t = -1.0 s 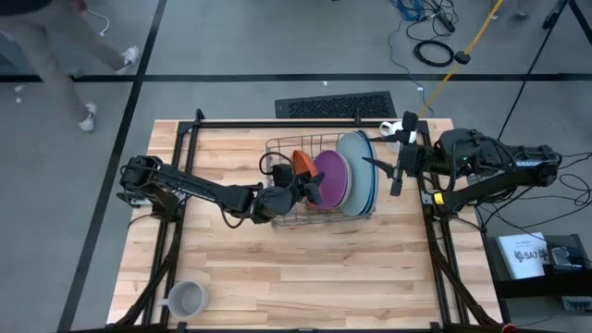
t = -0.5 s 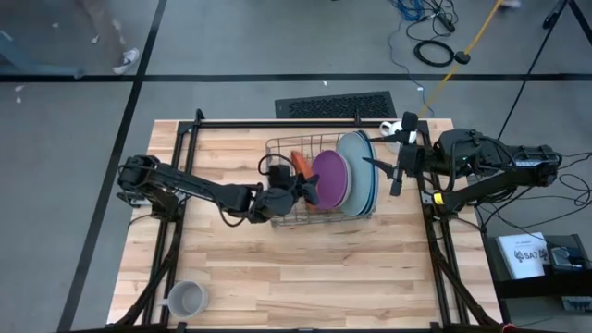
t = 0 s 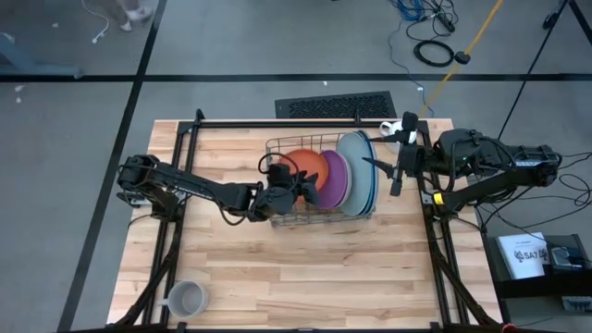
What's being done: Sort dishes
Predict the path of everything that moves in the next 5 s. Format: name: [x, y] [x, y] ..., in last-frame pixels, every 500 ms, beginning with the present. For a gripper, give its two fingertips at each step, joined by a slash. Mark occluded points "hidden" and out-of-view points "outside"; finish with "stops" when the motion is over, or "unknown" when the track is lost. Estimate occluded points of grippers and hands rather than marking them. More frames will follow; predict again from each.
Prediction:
robot's left gripper: [307, 170]/[317, 173] [307, 166]/[318, 171] [297, 159]/[307, 168] [263, 139]/[272, 148] [252, 141]/[252, 141] [244, 155]/[244, 155] [244, 173]/[244, 173] [239, 179]/[239, 179] [240, 184]/[240, 184] [240, 189]/[240, 189] [240, 190]/[240, 190]
robot's right gripper: [362, 158]/[364, 142] [357, 170]/[358, 154] [344, 183]/[341, 169] [335, 175]/[334, 161] [356, 150]/[356, 150] [373, 173]/[373, 173] [375, 191]/[375, 191] [375, 201]/[375, 201] stops

